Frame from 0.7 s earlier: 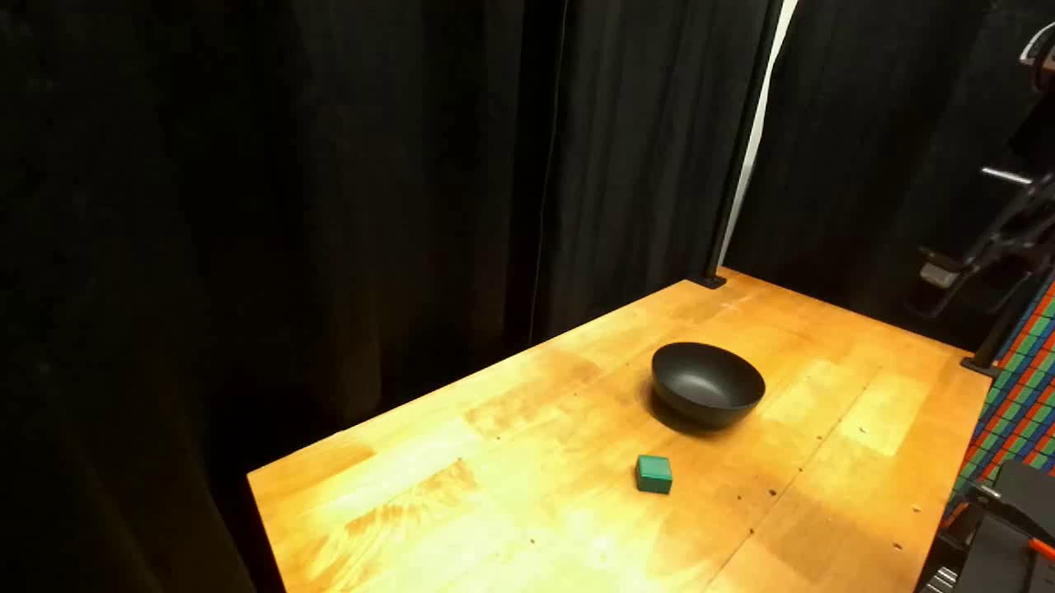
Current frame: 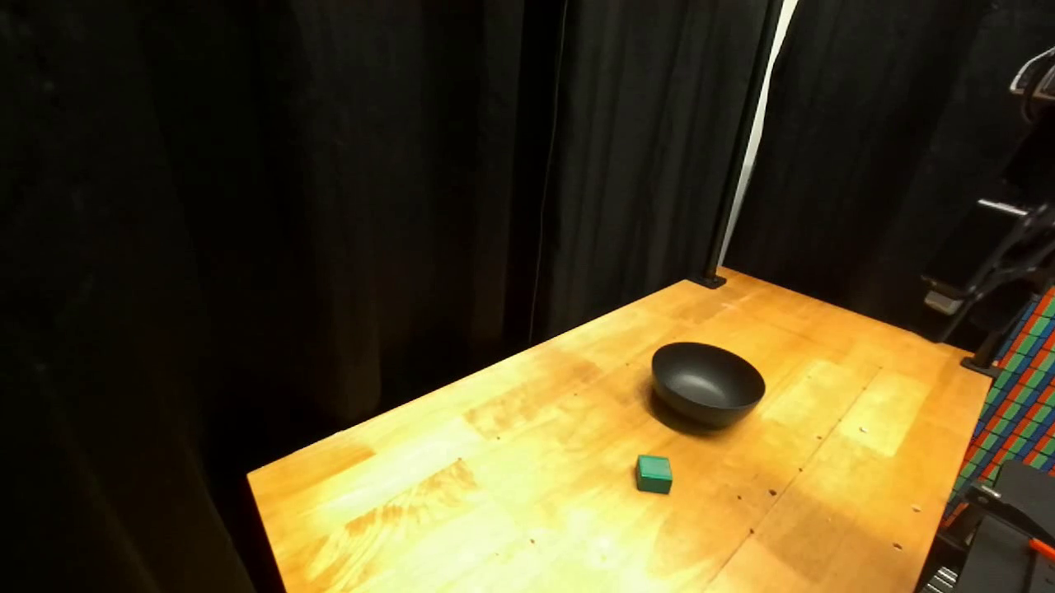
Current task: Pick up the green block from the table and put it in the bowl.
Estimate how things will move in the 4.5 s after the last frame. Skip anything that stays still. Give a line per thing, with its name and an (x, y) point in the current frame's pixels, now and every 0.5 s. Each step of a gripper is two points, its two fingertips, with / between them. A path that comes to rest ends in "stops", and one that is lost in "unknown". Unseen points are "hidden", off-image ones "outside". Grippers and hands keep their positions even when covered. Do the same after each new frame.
robot gripper: (920, 334)/(983, 334) (833, 362)/(895, 353) (747, 389)/(807, 371) (663, 418)/(723, 391) (628, 461)/(684, 427) (621, 478)/(677, 445) (625, 473)/(677, 444) (642, 417)/(683, 397) (660, 362)/(689, 350) (669, 333)/(692, 324)

